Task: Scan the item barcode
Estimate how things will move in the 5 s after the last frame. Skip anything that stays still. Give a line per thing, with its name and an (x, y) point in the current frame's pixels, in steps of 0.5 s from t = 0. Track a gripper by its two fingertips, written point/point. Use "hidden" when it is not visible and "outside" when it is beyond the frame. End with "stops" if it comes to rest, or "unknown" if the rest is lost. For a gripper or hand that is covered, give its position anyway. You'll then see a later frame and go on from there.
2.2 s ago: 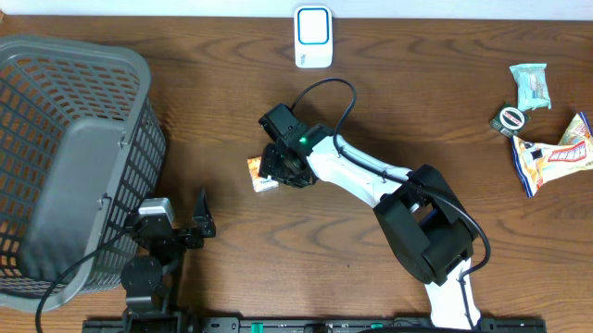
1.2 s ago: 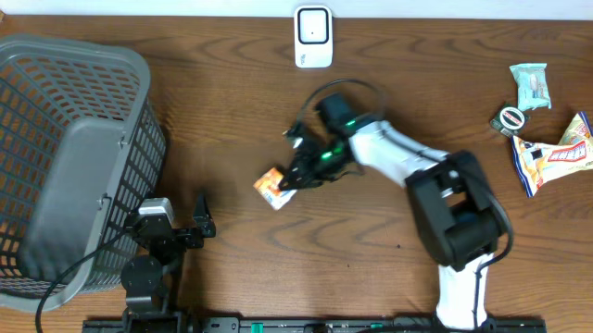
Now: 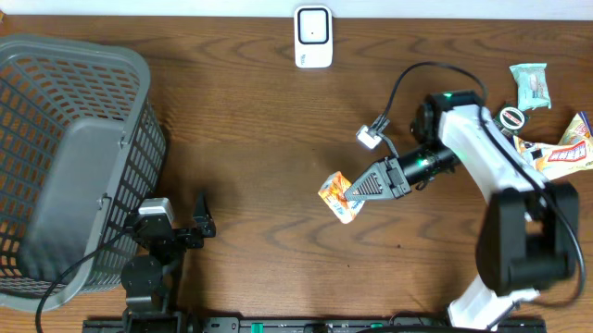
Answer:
small orange and white packet: (341, 197) (343, 192) (334, 103) (323, 46) (312, 12) hidden hidden hidden hidden (490, 102) (490, 102)
robot's right gripper: (347, 196)/(347, 196) (348, 188)/(348, 188) (336, 95)/(336, 95) (340, 31)/(340, 31) (328, 16)/(328, 16) (368, 38)/(368, 38) (498, 68)/(498, 68) (488, 72)/(534, 82) (539, 22)/outside outside outside

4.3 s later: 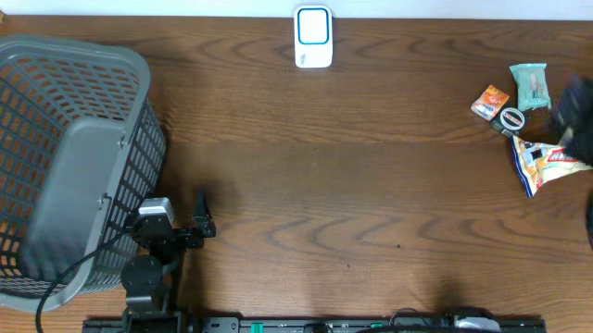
robot's right gripper: (576, 89)/outside outside (585, 318)/outside (561, 255)/outside (498, 179)/(553, 199) (469, 179)/(517, 195) (460, 182)/(507, 197) stops

